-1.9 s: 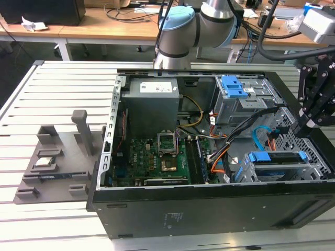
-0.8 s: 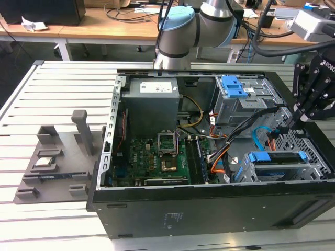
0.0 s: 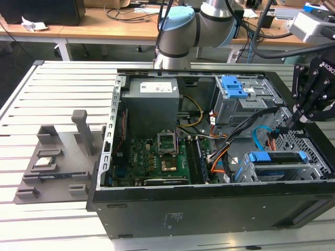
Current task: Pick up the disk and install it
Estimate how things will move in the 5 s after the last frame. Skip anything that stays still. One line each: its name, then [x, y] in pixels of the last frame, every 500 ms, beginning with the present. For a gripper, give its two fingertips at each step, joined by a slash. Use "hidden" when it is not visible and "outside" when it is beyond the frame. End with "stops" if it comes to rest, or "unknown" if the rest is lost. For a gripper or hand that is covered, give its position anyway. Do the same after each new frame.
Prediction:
black two-finger gripper: [287, 124]/[292, 129] [285, 121]/[294, 132] [284, 121]/[294, 132] [283, 122]/[293, 132] [282, 122]/[292, 132] [281, 122]/[290, 132] [279, 122]/[288, 132] [278, 123]/[286, 133] [277, 124]/[284, 133] [275, 124]/[283, 133] [276, 127]/[282, 134]

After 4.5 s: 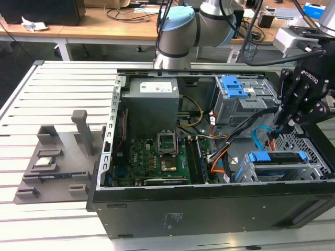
black power connector with colored wires: [281, 131] [281, 131] [280, 132] [280, 132] [280, 133] [281, 135] [283, 138] [284, 141] [286, 143] [287, 146] [288, 149]
black two-finger gripper: [275, 124]/[283, 133] [276, 127]/[282, 134] [276, 129]/[282, 135] [277, 131]/[281, 136] [277, 133]/[281, 136] [279, 136]/[282, 140] [280, 139]/[283, 143] [281, 142]/[285, 147] [283, 145]/[287, 150] [284, 148]/[288, 153] [286, 151]/[290, 156]

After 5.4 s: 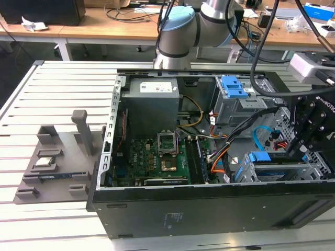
black two-finger gripper: [287, 154]/[291, 158] [286, 152]/[290, 157] [285, 150]/[289, 155] [284, 149]/[288, 155] [283, 150]/[287, 155] [282, 150]/[286, 156] [285, 147]/[288, 152] [288, 142]/[292, 146] [291, 136]/[295, 141] [292, 135]/[296, 140] [293, 133]/[297, 138]

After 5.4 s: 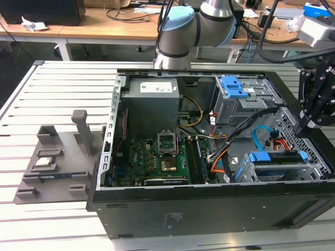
black two-finger gripper: [294, 132]/[298, 136] [296, 128]/[300, 133] [297, 125]/[301, 130] [297, 125]/[301, 130] [297, 125]/[302, 131] [295, 122]/[304, 134] [294, 120]/[306, 136] [295, 119]/[307, 135] [296, 117]/[308, 132] [296, 117]/[308, 132] [294, 117]/[305, 132]

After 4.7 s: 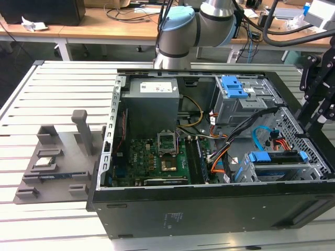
black two-finger gripper: [296, 117]/[308, 132] [292, 117]/[303, 132] [289, 117]/[299, 132] [285, 117]/[295, 132] [280, 118]/[290, 131] [277, 119]/[286, 133] [273, 121]/[282, 135] [270, 123]/[278, 136] [267, 125]/[274, 138] [267, 127]/[274, 138] [267, 129]/[273, 138]

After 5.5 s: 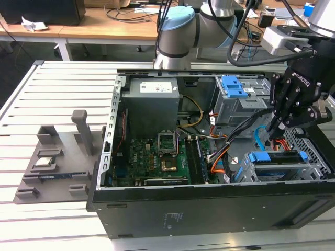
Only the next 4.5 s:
black two-finger gripper: [267, 131]/[272, 139] [269, 134]/[274, 141] [271, 137]/[275, 143] [273, 140]/[276, 146] [273, 141]/[276, 147] [273, 143]/[276, 148] [273, 144]/[277, 150] [273, 146]/[277, 152] stops

